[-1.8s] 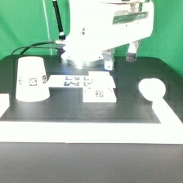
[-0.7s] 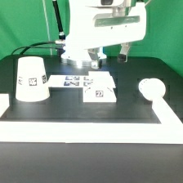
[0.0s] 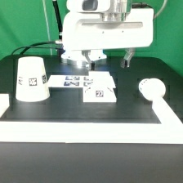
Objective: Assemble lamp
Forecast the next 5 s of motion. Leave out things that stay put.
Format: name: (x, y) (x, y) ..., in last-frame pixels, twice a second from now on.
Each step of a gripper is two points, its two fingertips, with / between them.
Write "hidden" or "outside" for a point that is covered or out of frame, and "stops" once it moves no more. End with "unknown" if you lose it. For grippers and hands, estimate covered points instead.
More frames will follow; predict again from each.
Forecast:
white square lamp base: (99, 88) (99, 88) (99, 88) (99, 88) (99, 88) (100, 88) (100, 88) (101, 89) (107, 94) (115, 101) (127, 108)
gripper: (93, 69)/(122, 67) (88, 69)/(117, 69) (85, 70)/(113, 70) (83, 73)/(110, 73) (85, 77)/(112, 76) (86, 80)/(112, 79) (89, 80)/(109, 79) (90, 80)/(110, 80) (95, 86)/(116, 85) (103, 92)/(125, 91) (113, 100)/(137, 98)

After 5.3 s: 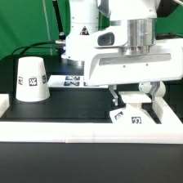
white square lamp base: (134, 112) (145, 115) stops
gripper: (120, 104)/(145, 102) (132, 108)/(158, 106) (132, 108)/(158, 106) (127, 104)/(160, 101) (120, 89)/(150, 86) (127, 80)/(155, 78) (140, 81)/(167, 78) (141, 81)/(167, 79) (143, 82)/(169, 79) (141, 80)/(167, 78) (141, 81)/(167, 79)

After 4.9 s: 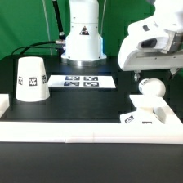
white light bulb: (152, 89) (152, 89) (152, 89) (152, 89) (151, 89) (149, 82) (146, 71) (142, 60) (142, 61) (143, 62) (143, 59)
gripper: (141, 80)/(167, 78) (140, 82)/(165, 80) (140, 85)/(165, 83) (138, 89)/(163, 87) (138, 91)/(161, 90) (139, 91)/(160, 90) (136, 80)/(156, 78) (131, 65)/(153, 63) (130, 65)/(153, 62) (130, 63)/(153, 61) (130, 57)/(155, 56)

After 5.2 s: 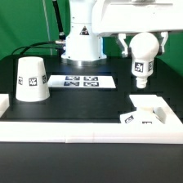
white light bulb: (144, 58) (144, 61) (148, 59) (152, 56) (153, 57) (152, 64) (151, 70) (149, 74) stops
gripper: (130, 56)/(156, 55) (130, 62)/(155, 61) (136, 57)/(161, 56) (138, 56)/(163, 55) (141, 53)/(167, 52) (139, 63)/(165, 62) (138, 69)/(163, 67) (136, 72)/(162, 71) (136, 71)/(161, 71) (133, 71)/(163, 70) (135, 61)/(165, 61)

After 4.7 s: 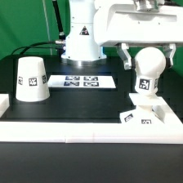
white light bulb: (149, 74) (150, 74) (150, 74) (150, 74) (149, 74) (149, 74) (149, 74) (149, 75) (149, 75) (150, 75) (153, 75)
gripper: (134, 67)/(164, 67) (134, 61)/(165, 61) (136, 64)/(166, 60) (136, 67)/(166, 62) (135, 69)/(161, 64) (136, 68)/(161, 64) (134, 67)/(164, 66) (135, 65)/(164, 68) (138, 64)/(162, 70) (144, 63)/(160, 71) (144, 63)/(163, 72)

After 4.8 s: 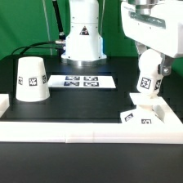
white square lamp base: (144, 113) (144, 113) (144, 113) (144, 113) (144, 113) (144, 113) (144, 113) (142, 113) (138, 113) (137, 113) (141, 112)
white light bulb: (152, 75) (153, 75) (154, 74) (154, 74) (154, 74) (154, 74) (151, 75) (148, 75) (144, 75) (143, 75) (146, 75)
gripper: (145, 63)/(162, 72) (139, 65)/(166, 73) (137, 65)/(173, 68) (136, 68)/(172, 66) (141, 70)/(171, 64) (149, 71)/(168, 62) (148, 73)/(160, 63) (149, 73)/(158, 64) (138, 73)/(153, 65) (132, 72)/(157, 66) (132, 71)/(162, 68)

